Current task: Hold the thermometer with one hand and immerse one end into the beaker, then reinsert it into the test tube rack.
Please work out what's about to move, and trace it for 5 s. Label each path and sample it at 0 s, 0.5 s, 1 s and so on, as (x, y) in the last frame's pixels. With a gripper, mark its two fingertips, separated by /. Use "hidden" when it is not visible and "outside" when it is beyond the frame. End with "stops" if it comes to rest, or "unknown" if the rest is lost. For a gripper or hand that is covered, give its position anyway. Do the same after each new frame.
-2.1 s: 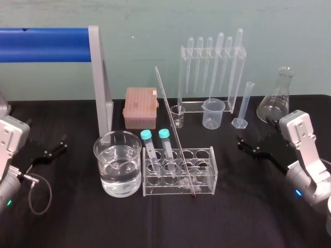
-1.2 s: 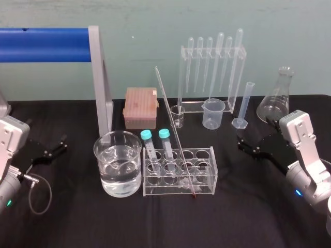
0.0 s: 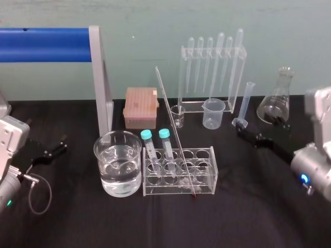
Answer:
glass thermometer with red tip: (175, 132) (175, 132) (175, 132) (175, 132) (175, 132) (175, 133) (174, 133) (172, 115) (157, 92) (133, 76) (110, 59)
robot's right gripper: (237, 122)/(264, 114) (199, 106)/(219, 98) (158, 107)/(178, 97) (147, 104)/(168, 93) (149, 102)/(166, 93) (154, 100)/(162, 96) (159, 99)/(161, 98) (158, 88)/(160, 87) (167, 25)/(169, 24) outside outside

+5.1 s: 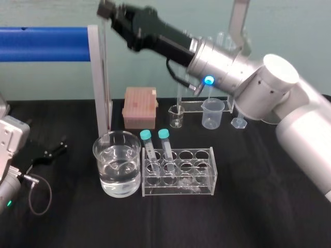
glass thermometer with red tip: (105, 56) (111, 99) (112, 116) (112, 122) stops
robot's right gripper: (98, 5)/(100, 4) (99, 64)/(100, 62) (99, 83)/(100, 81) (99, 90)/(100, 89) stops

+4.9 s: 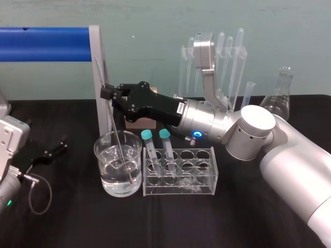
glass thermometer with red tip: (113, 120) (113, 120) (113, 121) (113, 122) (113, 124) (114, 117) (121, 80) (138, 48) (188, 64) (201, 91) (192, 109)
robot's right gripper: (101, 89)/(102, 87) (100, 89)/(101, 88) (100, 89)/(102, 88) (100, 91)/(102, 90) (101, 93)/(102, 91) (100, 94)/(101, 92) (100, 80)/(102, 78) outside (200, 16)/(201, 15) (203, 62)/(204, 61) (190, 79)/(191, 78)

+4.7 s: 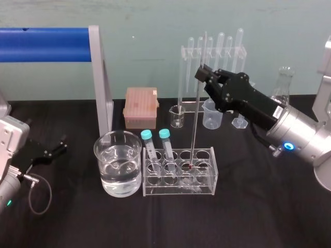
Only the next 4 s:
glass thermometer with red tip: (198, 100) (187, 115) (180, 126) (179, 129) (177, 128) (165, 134) (162, 136) stops
robot's right gripper: (198, 69)/(199, 68) (183, 88)/(185, 86) (172, 102)/(173, 100) (170, 104)/(171, 102) (167, 105)/(172, 99) (162, 111)/(174, 93) (184, 90)/(205, 73) (243, 114)/(270, 108) (243, 113)/(270, 107)

